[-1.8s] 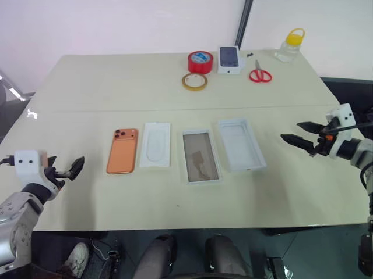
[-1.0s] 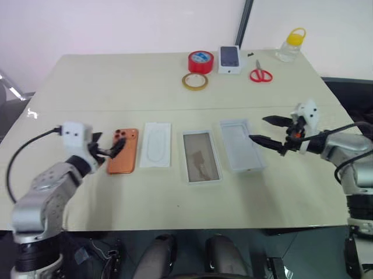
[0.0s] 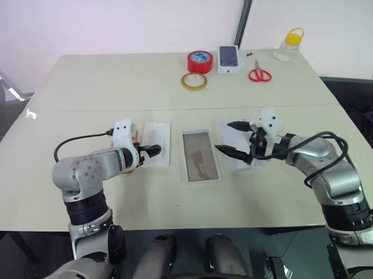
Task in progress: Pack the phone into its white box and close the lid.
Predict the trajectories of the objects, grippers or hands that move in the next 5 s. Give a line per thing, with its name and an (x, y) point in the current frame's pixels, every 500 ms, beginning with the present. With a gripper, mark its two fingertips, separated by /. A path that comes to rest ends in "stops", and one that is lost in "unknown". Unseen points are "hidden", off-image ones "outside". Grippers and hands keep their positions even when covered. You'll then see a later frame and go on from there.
white insert tray: (156, 145) (161, 143) (155, 130) (152, 124) (150, 119) (157, 126) (164, 134) (174, 145) (170, 145) stops
white box base: (201, 156) (201, 156) (201, 156) (188, 151) (175, 146) (174, 146) (172, 145) (174, 146) (170, 146) stops
white box lid with phone picture: (242, 144) (242, 144) (242, 144) (242, 144) (242, 144) (242, 144) (242, 144) (242, 144) (234, 142) stops
left gripper: (161, 148)/(146, 151) (157, 151)/(154, 153) (147, 135)/(145, 137) (144, 130)/(143, 132) (141, 125)/(140, 128) (151, 130)/(147, 134) (164, 136)/(155, 140) (171, 135)/(157, 140) (144, 133)/(130, 137) (140, 173)/(124, 162) (144, 176)/(128, 163)
right gripper: (214, 146)/(227, 124) (211, 174)/(217, 148) (198, 194)/(200, 169) (181, 183)/(184, 164) (164, 172)/(167, 160) (178, 167)/(181, 146) (189, 160)/(194, 139) (194, 150)/(201, 129) (177, 127)/(178, 125) (167, 130)/(168, 128) (168, 133)/(168, 131)

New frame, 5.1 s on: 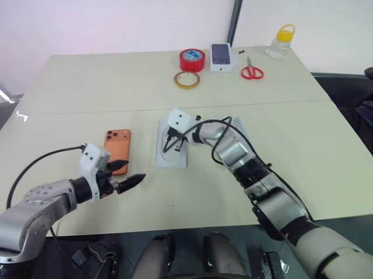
orange phone: (115, 153) (115, 153) (115, 153) (115, 153) (119, 152) (124, 150) (128, 149) (128, 147) (128, 146) stops
white insert tray: (171, 144) (171, 146) (169, 151) stops
white box base: (171, 144) (171, 147) (169, 152) stops
left gripper: (146, 174)/(129, 162) (136, 164)/(118, 155) (117, 151)/(97, 149) (108, 151)/(92, 154) (115, 152)/(101, 156) (125, 152)/(112, 156) (136, 153)/(124, 159) (136, 147)/(124, 154) (138, 143)/(127, 151) (133, 146)/(129, 151) (129, 148)/(128, 151)
right gripper: (168, 134)/(169, 131) (171, 158)/(171, 156) (158, 140)/(159, 137) (134, 154)/(134, 151) (131, 158)/(131, 156) (135, 158)/(135, 156) (139, 158)/(139, 156) stops

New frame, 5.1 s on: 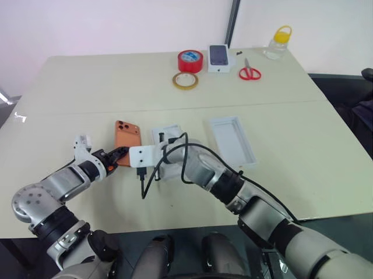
orange phone: (128, 144) (142, 133) (160, 135) (169, 142) (178, 149) (176, 151) (176, 151) (181, 151) (207, 155) (212, 159) (212, 159)
white insert tray: (170, 151) (178, 151) (178, 151) (178, 151) (178, 151) hidden hidden hidden hidden hidden hidden
white box base: (170, 152) (178, 152) (178, 152) (178, 152) (178, 152) (177, 152) (177, 152) (182, 152) (207, 156) (212, 160) (212, 160)
white box lid with phone picture: (234, 142) (240, 144) (240, 144) (240, 144) (240, 144) (240, 144) (240, 144) (240, 144) (247, 144) (248, 143) (249, 142)
left gripper: (129, 148)/(128, 151) (142, 138)/(140, 141) (161, 137)/(157, 141) (171, 142)/(163, 146) (180, 146)/(169, 151) (157, 148)/(147, 151) (147, 151)/(146, 152) (166, 153)/(164, 155) (191, 156)/(189, 158) (195, 160)/(194, 162) (172, 151)/(171, 152)
right gripper: (139, 161)/(139, 159) (157, 147)/(157, 145) (177, 144)/(177, 142) (186, 142)/(187, 140) (196, 140)/(196, 138) (196, 140)/(197, 138) (195, 150)/(196, 148) (195, 156)/(195, 153) (220, 163)/(221, 160) (225, 164)/(226, 162) (247, 149)/(248, 148)

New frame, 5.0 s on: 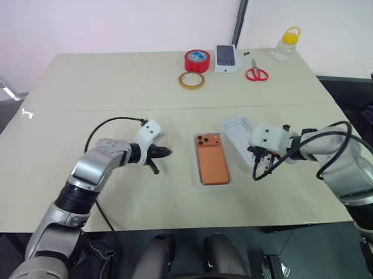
white box lid with phone picture: (249, 142) (249, 142) (249, 142) (249, 142) (226, 139) (167, 148) (191, 151) (203, 157) (207, 158) (210, 157) (211, 156)
left gripper: (172, 151)/(171, 152) (168, 151)/(167, 152) (169, 152)/(168, 153) (174, 155)/(173, 156) (166, 147)/(165, 149) (151, 130)/(150, 131) (186, 142)/(185, 144) (191, 137)/(190, 138) (179, 150)/(178, 151) (191, 157)/(190, 159) (192, 156)/(190, 157)
right gripper: (247, 149)/(248, 148) (242, 152)/(255, 139) (232, 155)/(246, 145) (233, 151)/(241, 145) (213, 144)/(215, 144) (157, 142)/(160, 144) (202, 132)/(206, 134) (235, 133)/(240, 140) (228, 149)/(230, 150) (226, 151)/(227, 152) (226, 152)/(228, 153)

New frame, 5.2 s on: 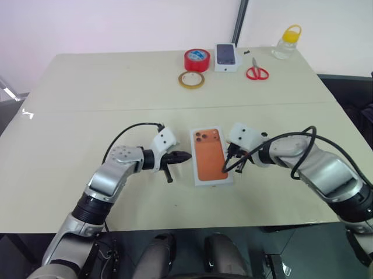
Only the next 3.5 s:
left gripper: (192, 155)/(191, 156) (194, 153)/(193, 155) (194, 154)/(193, 155) (193, 149)/(192, 150) (195, 135)/(194, 136) (175, 120)/(174, 122) (141, 126)/(139, 126) (111, 131)/(109, 131)
right gripper: (227, 152)/(228, 153) (229, 152)/(230, 153) (231, 152)/(232, 153) (228, 159)/(229, 159) (225, 168)/(226, 167) (235, 143)/(237, 141) (245, 127)/(245, 125) (251, 113)/(252, 112)

